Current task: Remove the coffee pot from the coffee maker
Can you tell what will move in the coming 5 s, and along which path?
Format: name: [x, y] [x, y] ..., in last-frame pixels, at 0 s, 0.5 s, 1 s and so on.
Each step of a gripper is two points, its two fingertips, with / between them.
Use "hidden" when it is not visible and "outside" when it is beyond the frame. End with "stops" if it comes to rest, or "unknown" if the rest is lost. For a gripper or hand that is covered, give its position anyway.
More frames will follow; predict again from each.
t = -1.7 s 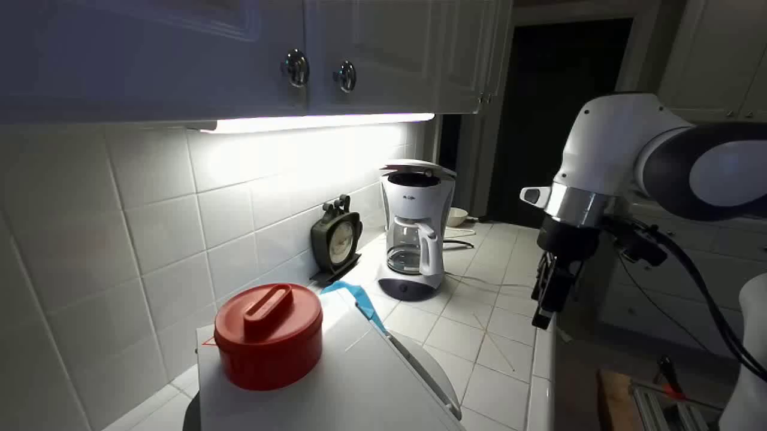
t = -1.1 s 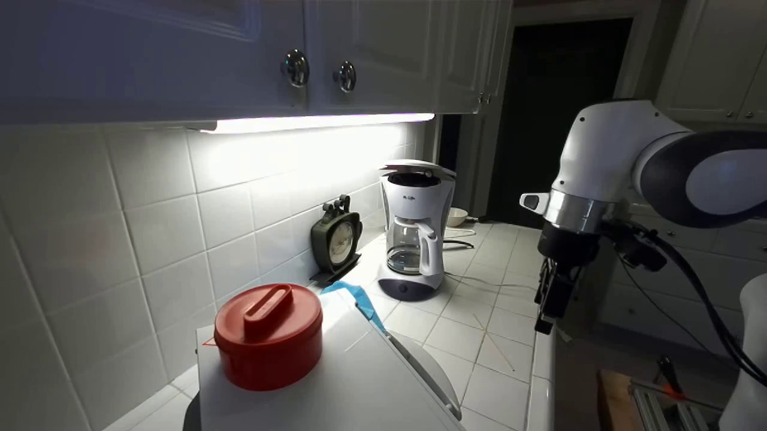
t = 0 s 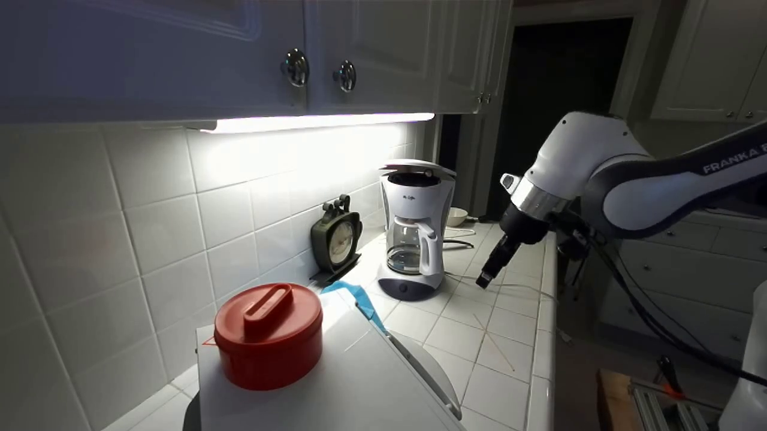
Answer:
gripper: [493, 267]/[481, 284] [489, 263]/[476, 280] [479, 244]/[463, 256] [463, 241]/[444, 251] [443, 236]/[423, 245] [431, 236]/[417, 243] [428, 240]/[420, 244] [426, 243]/[419, 246] [423, 247]/[414, 247] [426, 254]/[418, 254] [434, 248]/[414, 247]

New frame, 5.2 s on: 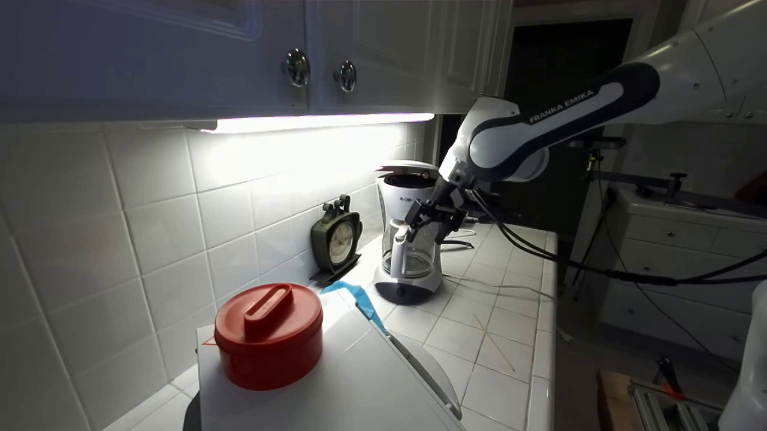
gripper: [436, 243]/[411, 241] [427, 242]/[399, 238] [416, 242]/[389, 237] [404, 242]/[392, 240] [410, 242]/[387, 238] [405, 246]/[386, 244] [396, 249]/[386, 248] [396, 253]/[387, 252] [402, 250]/[393, 248] [409, 256]/[399, 253] [409, 269]/[400, 267]

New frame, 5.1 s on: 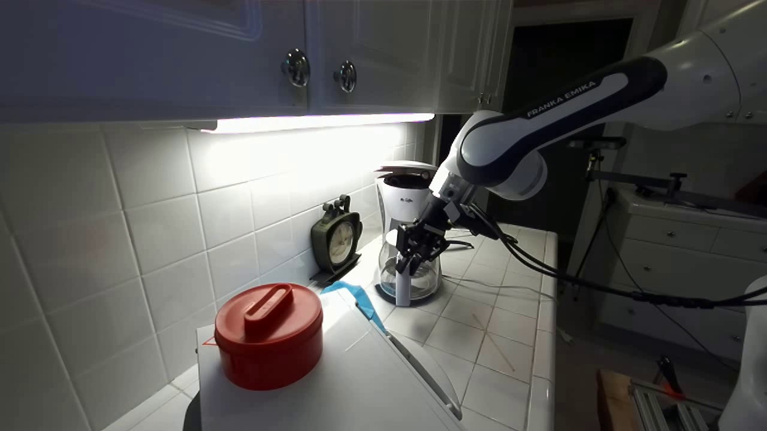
glass coffee pot with white handle: [409, 268] [409, 273] [411, 279] [413, 289] [415, 297] [416, 301] [417, 304] [422, 307] stops
gripper: [409, 273]/[400, 271] [412, 286]/[403, 285] [416, 296]/[407, 296] [421, 310]/[412, 311] [424, 320]/[415, 321] [427, 322]/[418, 323] [427, 324]/[418, 325] [434, 328]/[417, 329] [445, 322]/[414, 323] [450, 290]/[425, 296] [452, 271]/[435, 280]

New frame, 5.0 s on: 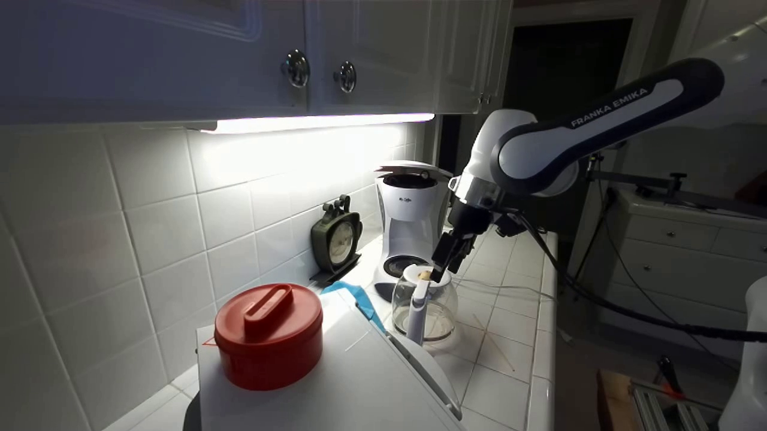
gripper: [452, 271]/[435, 280] [447, 260]/[437, 272] [443, 256]/[435, 270] [436, 259]/[429, 272] [430, 262]/[423, 273] [427, 265]/[420, 276] [425, 267]/[418, 276] [419, 268]/[416, 272] [417, 272]/[417, 272] [417, 272]/[415, 275] [421, 270]/[415, 278]

